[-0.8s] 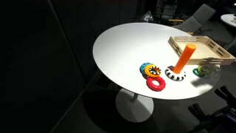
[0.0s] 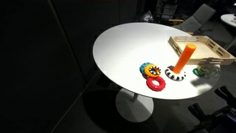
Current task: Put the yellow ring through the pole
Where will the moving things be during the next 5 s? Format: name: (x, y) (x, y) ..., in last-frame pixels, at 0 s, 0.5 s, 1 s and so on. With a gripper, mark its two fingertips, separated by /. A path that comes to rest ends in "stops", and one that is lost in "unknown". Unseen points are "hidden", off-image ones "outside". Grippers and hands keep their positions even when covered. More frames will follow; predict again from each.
gripper: outside outside outside/(230, 48) outside/(228, 52) outside/(221, 55) (235, 62)/(220, 64) (232, 66)/(217, 68) (226, 67)/(212, 70) (218, 67)/(205, 70) (212, 68)/(199, 72) (211, 66)/(198, 71)

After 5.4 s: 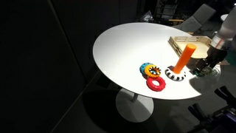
yellow-green ridged ring: (204, 70) (204, 70) (202, 62) (200, 52) (198, 42) (196, 35) (196, 35) (195, 39) (196, 44) (195, 50) (188, 60)
gripper: (211, 67)/(198, 72) (209, 69)/(199, 72) (207, 64)/(197, 67) (203, 54)/(193, 56) (200, 43)/(190, 44) (197, 36)/(187, 35) (197, 37)/(187, 36) (196, 42)/(185, 40) (196, 48)/(186, 47) (197, 52)/(187, 52) (200, 54)/(187, 55)

